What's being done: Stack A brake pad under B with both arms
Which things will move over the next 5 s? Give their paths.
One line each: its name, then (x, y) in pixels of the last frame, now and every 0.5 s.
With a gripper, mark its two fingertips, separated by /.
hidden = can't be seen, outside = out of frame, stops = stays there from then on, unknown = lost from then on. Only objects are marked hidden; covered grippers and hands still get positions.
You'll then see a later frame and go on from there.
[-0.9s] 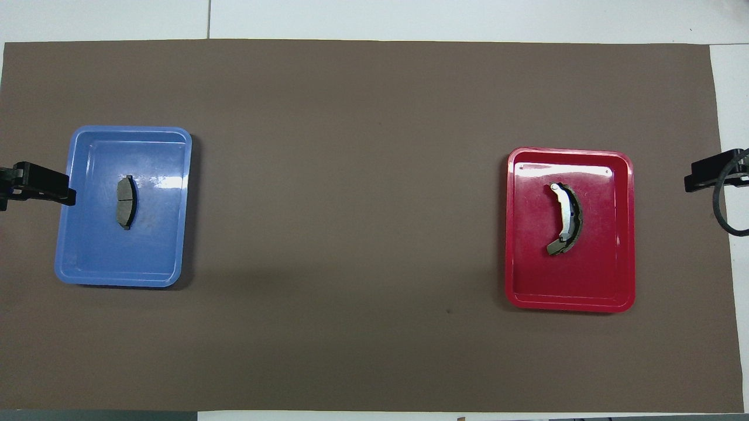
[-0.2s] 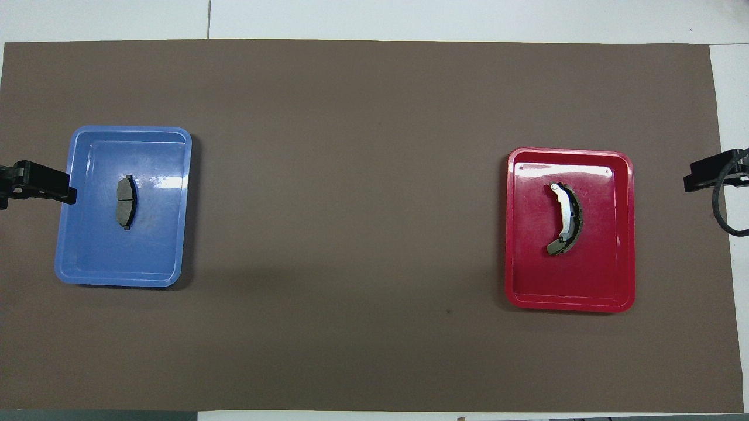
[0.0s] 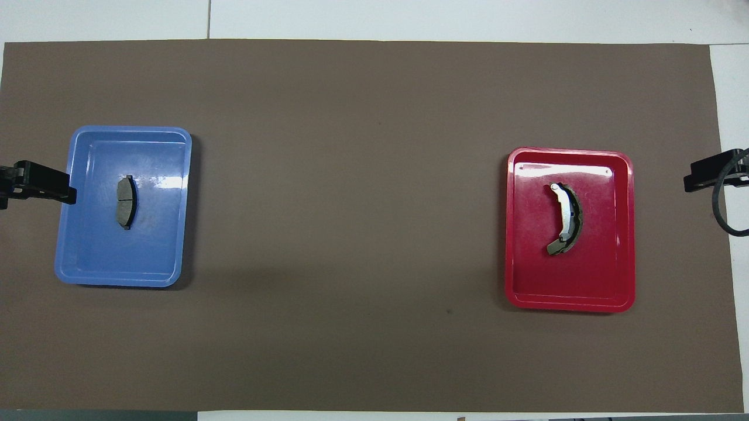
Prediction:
small grey brake pad: (126, 202) (126, 202) (126, 202) (126, 202) (126, 202) (126, 204) (128, 189) (245, 197) (308, 213) stops
curved brake shoe: (566, 219) (566, 219) (566, 219) (566, 219) (566, 219) (566, 219) (571, 212) (584, 192) (588, 184) (587, 184) (503, 189)
robot's left gripper: (67, 195)/(2, 201) (73, 180)/(11, 185) (89, 174)/(35, 174) (119, 181)/(75, 181) (137, 198)/(102, 198) (133, 206)/(116, 206) (127, 195)/(108, 195) (253, 194)/(235, 195) (322, 215)/(305, 216) (330, 207)/(292, 210) (252, 181)/(206, 186)
robot's right gripper: outside/(691, 184) (744, 176)/(680, 174) (658, 194)/(607, 195) (598, 203)/(555, 204) (587, 211)/(548, 212) (575, 212)/(556, 213) (580, 208)/(561, 209) (598, 183)/(578, 184) (601, 177)/(580, 178) (599, 177)/(578, 177) (517, 180)/(495, 182)

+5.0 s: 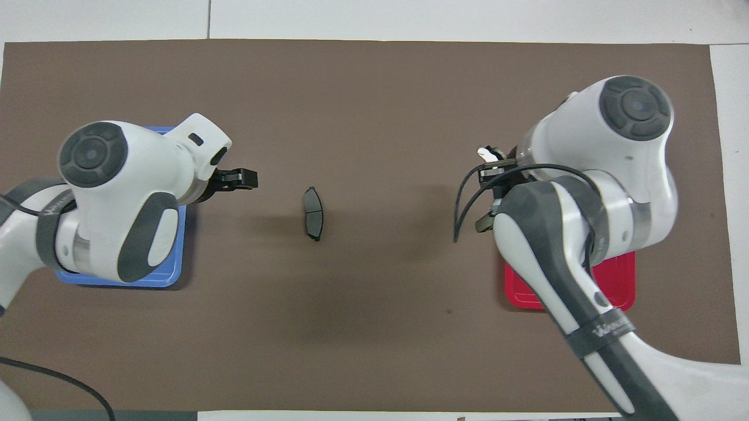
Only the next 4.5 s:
curved brake shoe: (496, 189) (370, 205) hidden hidden hidden hidden (315, 218) stops
robot's left gripper: (244, 181)/(198, 186) (118, 183)/(62, 185) (56, 180)/outside (61, 186)/outside stops
robot's right gripper: (506, 182)/(485, 184) (385, 197)/(365, 200) (330, 201)/(311, 205) (330, 206)/(312, 210) (330, 205)/(312, 210) (344, 192)/(305, 203) (405, 150)/(357, 154) (591, 149)/(534, 144) outside/(695, 182) outside/(706, 200)

